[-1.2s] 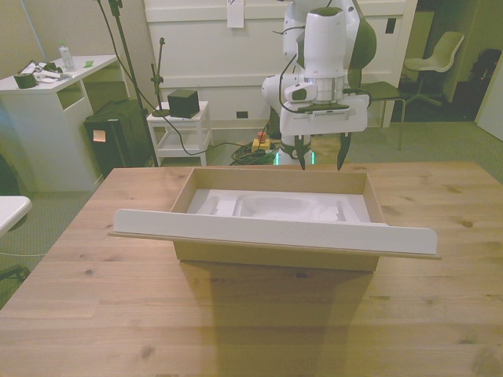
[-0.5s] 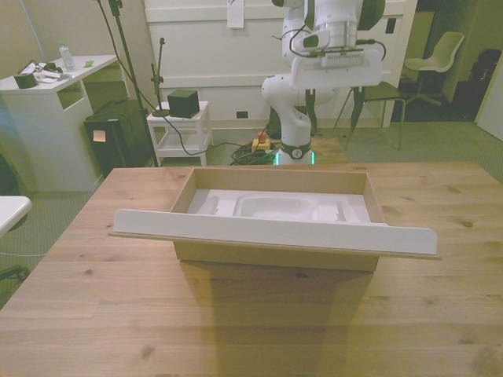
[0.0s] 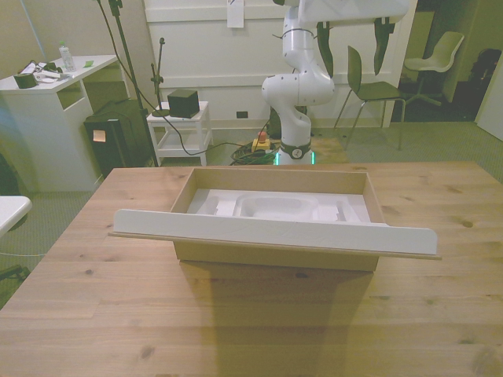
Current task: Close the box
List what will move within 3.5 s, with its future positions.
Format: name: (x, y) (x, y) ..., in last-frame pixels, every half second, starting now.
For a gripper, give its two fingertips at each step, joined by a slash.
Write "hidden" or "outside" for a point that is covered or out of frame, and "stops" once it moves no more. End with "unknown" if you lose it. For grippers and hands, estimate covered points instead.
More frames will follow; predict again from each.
cardboard box with hinged lid: (277, 222) (277, 222) (277, 222) (277, 222) (277, 222) (277, 222) (277, 219) (279, 196)
robot gripper: (331, 77)/(376, 75) (314, 70)/(367, 69) (287, 59)/(353, 61) (274, 79)/(354, 82) (272, 145)/(358, 148) (273, 233)/(355, 237) (263, 235)/(339, 238) (269, 154)/(335, 151)

